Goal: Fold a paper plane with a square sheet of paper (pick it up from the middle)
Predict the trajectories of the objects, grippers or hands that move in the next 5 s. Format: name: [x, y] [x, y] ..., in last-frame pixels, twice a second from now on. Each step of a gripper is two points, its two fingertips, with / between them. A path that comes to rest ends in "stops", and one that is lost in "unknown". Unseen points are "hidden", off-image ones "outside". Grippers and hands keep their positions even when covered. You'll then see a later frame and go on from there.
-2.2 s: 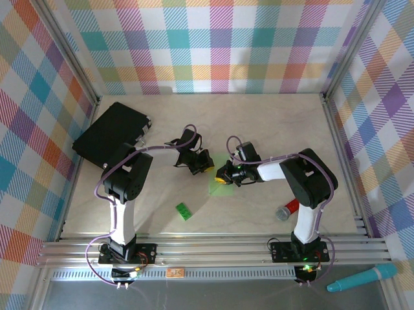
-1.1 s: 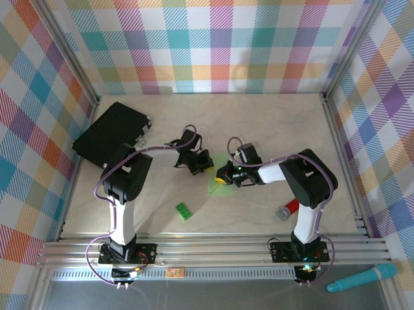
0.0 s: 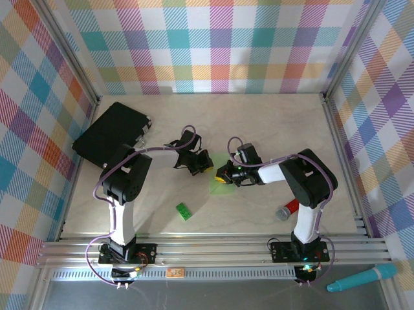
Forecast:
robot's left gripper: [211, 167]/[212, 167] [211, 167]/[212, 167] [208, 167]/[210, 166] [202, 163]/[204, 161] [210, 171]/[210, 171] [211, 176]/[211, 176] stops
robot's right gripper: [214, 177]/[215, 177] [214, 177]/[214, 177] [213, 175]/[215, 177] [211, 174]/[215, 177] [215, 178]/[215, 179] [215, 178]/[215, 179] [216, 178]/[217, 179] [220, 180]/[221, 180] [226, 173]/[227, 174] [221, 174]/[222, 175] [232, 170]/[233, 171]

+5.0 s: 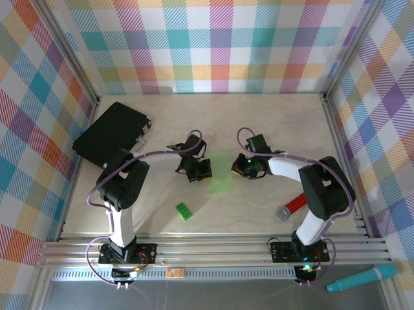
robot's left gripper: [209, 177]/[209, 177] [211, 177]/[211, 176] [211, 176]/[212, 176] [215, 179]/[216, 178] [219, 181]/[219, 181] [218, 183]/[218, 183] [216, 186]/[217, 186] [211, 191]/[211, 191] [208, 187]/[208, 187] stops
robot's right gripper: [232, 170]/[233, 171] [220, 178]/[221, 178] [220, 179]/[221, 179] [220, 179]/[221, 179] [220, 179]/[220, 179] [220, 179]/[220, 179] [220, 179]/[220, 179] [220, 179]/[220, 179] [219, 179]/[220, 179] [219, 177]/[220, 178] [216, 180]/[217, 180]

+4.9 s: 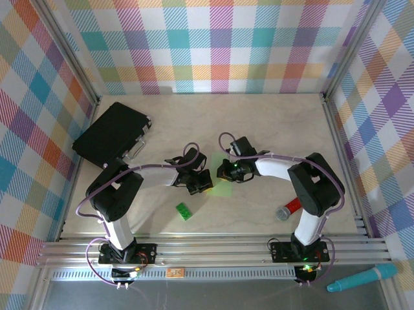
light green folded paper: [221, 174] [221, 174] [221, 174] [221, 174] [221, 174] [221, 174] [221, 174] [221, 174] [221, 172] [221, 168] [219, 162]
robot's left gripper: [210, 187]/[210, 187] [210, 187]/[210, 187] [210, 187]/[210, 187] [211, 187]/[211, 187] [211, 173]/[215, 171] [210, 175]/[213, 174] [211, 175]/[213, 173] [211, 175]/[213, 173] [210, 175]/[213, 173] [195, 162]/[205, 153] [207, 164]/[215, 151]
robot's right gripper: [217, 177]/[218, 177] [216, 185]/[217, 186] [219, 182]/[220, 183] [237, 168]/[237, 169] [233, 173]/[238, 177] [227, 177]/[231, 181] [226, 175]/[229, 178] [224, 174]/[227, 176] [222, 175]/[223, 176] [222, 158]/[223, 159] [220, 150]/[220, 151]

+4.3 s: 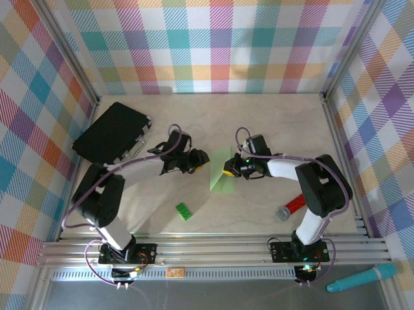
light green folded paper: [221, 170] [220, 164] [218, 158] [215, 155] [194, 151] [182, 153] [187, 159] [196, 163] [204, 167] [205, 169] [217, 176]
robot's left gripper: [202, 165]/[208, 161] [202, 166]/[211, 153] [209, 161]/[214, 152] [208, 159]/[210, 157] [193, 154]/[193, 154] [174, 151]/[174, 151] [198, 168]/[202, 170] [195, 161]/[209, 159] [168, 169]/[187, 160] [173, 170]/[191, 160] [185, 176]/[201, 165]
robot's right gripper: [223, 170]/[223, 170] [221, 151]/[221, 151] [220, 151]/[220, 152] [221, 152]/[223, 154] [232, 151]/[239, 158] [251, 156]/[261, 163] [262, 161]/[272, 170] [247, 170]/[254, 175] [209, 171]/[211, 172] [206, 177]/[208, 177] [222, 182]/[225, 182]

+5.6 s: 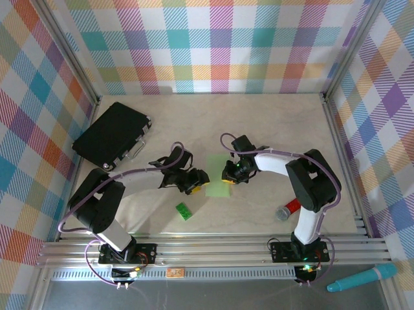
robot's left gripper: [200, 188]/[208, 183] [203, 193]/[209, 190] [210, 187]/[215, 184] [208, 183]/[212, 181] [209, 180]/[209, 180] [210, 175]/[210, 175] [211, 172]/[211, 172] [211, 173]/[211, 173] [211, 174]/[211, 174] [211, 174]/[211, 174] [206, 175]/[208, 172]
robot's right gripper: [223, 180]/[226, 181] [223, 180]/[225, 181] [223, 180]/[225, 181] [223, 180]/[225, 181] [222, 178]/[226, 180] [225, 164]/[240, 164] [220, 179]/[233, 172] [210, 188]/[221, 177] [216, 182]/[224, 173] [216, 184]/[221, 178] [218, 184]/[219, 183]

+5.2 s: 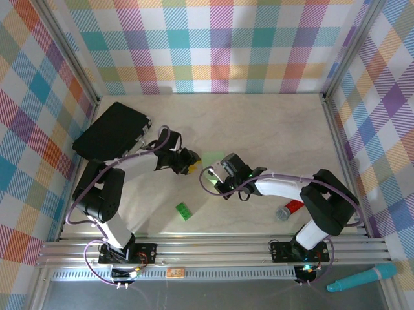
robot's left gripper: [196, 168]/[201, 163] [211, 166]/[212, 165] [210, 171]/[211, 171] [211, 171]/[212, 171] [212, 172]/[212, 172] [212, 172]/[212, 172] [212, 172]/[212, 172] [206, 165]/[209, 164] [207, 175]/[207, 174] [213, 180]/[213, 180] [211, 182]/[211, 182]

